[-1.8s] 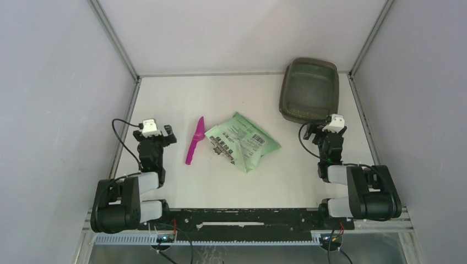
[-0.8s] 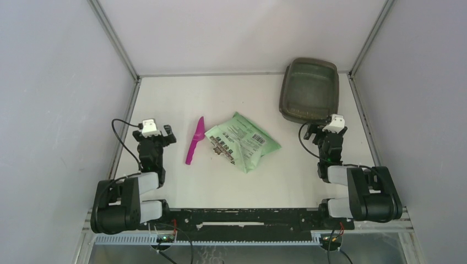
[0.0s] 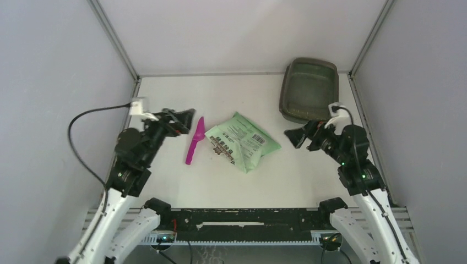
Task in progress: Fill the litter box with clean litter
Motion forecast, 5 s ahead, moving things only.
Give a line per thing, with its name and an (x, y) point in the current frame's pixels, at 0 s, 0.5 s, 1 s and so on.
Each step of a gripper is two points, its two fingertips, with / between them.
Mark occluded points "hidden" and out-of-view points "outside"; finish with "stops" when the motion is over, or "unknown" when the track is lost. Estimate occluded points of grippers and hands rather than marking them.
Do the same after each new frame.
green litter bag: (242, 141) (242, 141) (242, 141) (242, 141) (244, 140) (247, 138) (247, 135) (248, 134) (250, 134) stops
pale bag clip: (222, 150) (222, 150) (222, 150) (222, 150) (224, 148) (227, 144) (228, 135) (227, 133) (229, 128) (233, 121) (234, 121)
robot's left gripper: (175, 110)/(194, 108) (185, 132)/(202, 125) (200, 156)/(212, 146) (214, 157)/(220, 150) (217, 155)/(222, 149) (222, 145)/(224, 142) (222, 134)/(224, 131) (223, 133)/(225, 131) (224, 129)/(227, 127) (231, 116)/(233, 114) (227, 121)/(230, 118)
robot's right gripper: (285, 131)/(300, 131) (249, 159)/(264, 152) (257, 144)/(270, 141) (260, 146)/(272, 144) (261, 148)/(273, 145) (263, 149)/(274, 146) (257, 167)/(275, 155) (243, 163)/(257, 148) (252, 147)/(252, 147) (252, 145)/(252, 145) (249, 148)/(249, 148)

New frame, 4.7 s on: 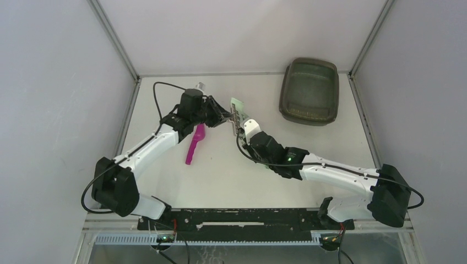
pale bag clip: (234, 119) (234, 122) (234, 124) (230, 129) (225, 134) (225, 134) (225, 134) (225, 134) (225, 134) (226, 133) (193, 131)
robot's left gripper: (230, 118)/(232, 116) (227, 121)/(233, 117) (229, 121)/(232, 119) (221, 133)/(228, 130) (216, 140)/(223, 137) (213, 142)/(219, 139) (213, 138)/(222, 133) (215, 138)/(223, 133) (218, 135)/(222, 132) (220, 133)/(220, 133) (185, 131)/(185, 131)

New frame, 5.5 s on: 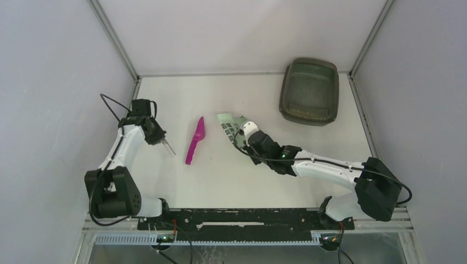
green litter bag: (244, 136) (244, 140) (244, 144) (244, 145) (244, 147) (245, 148) (246, 150) (247, 152) (247, 152) (248, 138) (251, 109)
robot's left gripper: (161, 141)/(163, 140) (159, 145)/(165, 141) (156, 141)/(170, 132) (160, 139)/(179, 129) (160, 139)/(179, 129) (162, 140)/(181, 130) (167, 140)/(186, 132) (168, 141)/(188, 133) (172, 141)/(191, 134) (174, 143)/(194, 136) (175, 138)/(196, 131)
robot's right gripper: (252, 150)/(252, 150) (243, 161)/(251, 154) (241, 144)/(254, 134) (228, 156)/(239, 148) (227, 164)/(229, 162) (248, 144)/(248, 144) (264, 139)/(284, 129) (282, 160)/(291, 173) (267, 166)/(272, 182) (255, 156)/(255, 156) (253, 87)/(253, 87)

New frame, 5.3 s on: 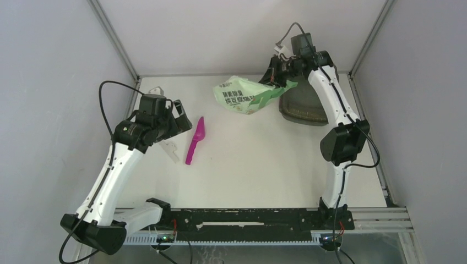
green litter bag: (252, 94) (256, 132) (261, 170) (261, 174) (261, 175) (261, 175) (261, 175) (261, 176) stops
robot's left gripper: (169, 133)/(190, 124) (169, 135)/(190, 127) (189, 154)/(209, 150) (189, 160)/(208, 155) (188, 171)/(208, 166) (200, 165)/(220, 162) (211, 143)/(233, 147) (172, 131)/(193, 125) (158, 153)/(179, 143) (158, 163)/(177, 153) (158, 174)/(177, 165)
robot's right gripper: (256, 88)/(256, 88) (257, 150)/(257, 150) (278, 155)/(288, 156) (266, 188)/(274, 182) (249, 196)/(256, 187) (271, 158)/(283, 156) (283, 169)/(295, 174) (264, 155)/(276, 156) (200, 130)/(212, 129) (193, 147)/(205, 147) (190, 145)/(201, 147)

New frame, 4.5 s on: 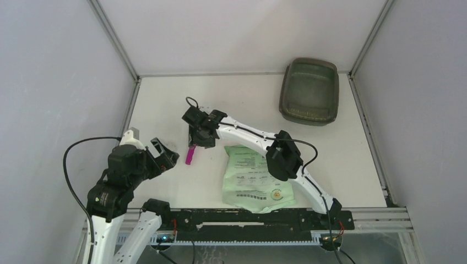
magenta scoop: (196, 140) (196, 140) (198, 142) (213, 136) (254, 120) (275, 130) (295, 140) (311, 149) stops
robot's left gripper: (158, 164)/(177, 154) (158, 174)/(177, 165) (158, 176)/(177, 168) (167, 162)/(185, 156) (222, 96)/(239, 97) (285, 87)/(297, 88) (290, 91)/(296, 81) (224, 105)/(243, 105) (186, 143)/(207, 144) (196, 155)/(215, 157) (198, 155)/(217, 156)
robot's right gripper: (193, 147)/(206, 147) (189, 145)/(200, 147) (195, 148)/(200, 149) (207, 153)/(211, 153) (257, 133)/(260, 134) (296, 148)/(300, 150) (300, 150)/(304, 152) (306, 156)/(310, 157) (294, 153)/(308, 159) (299, 91)/(312, 96) (290, 97)/(303, 102)

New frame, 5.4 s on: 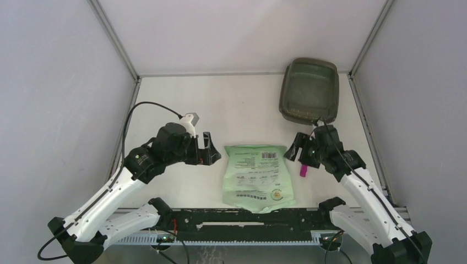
green litter bag: (258, 178) (258, 176) (257, 173) (257, 170) (258, 171) (258, 171) (256, 172) (256, 159) (248, 154) (252, 156) (252, 156)
robot's left gripper: (201, 154)/(220, 155) (202, 153)/(221, 154) (200, 154)/(219, 156) (197, 157)/(216, 159) (204, 150)/(224, 153) (232, 134)/(240, 135) (230, 142)/(239, 143) (219, 153)/(227, 153) (199, 170)/(215, 169) (200, 153)/(217, 153) (199, 153)/(218, 153)
robot's right gripper: (285, 155)/(300, 159) (276, 175)/(290, 182) (265, 157)/(267, 157) (235, 131)/(236, 130) (269, 156)/(286, 159) (276, 171)/(293, 176) (278, 173)/(278, 173) (266, 144)/(266, 144) (239, 130)/(249, 129) (271, 136)/(285, 139) (276, 162)/(288, 167)

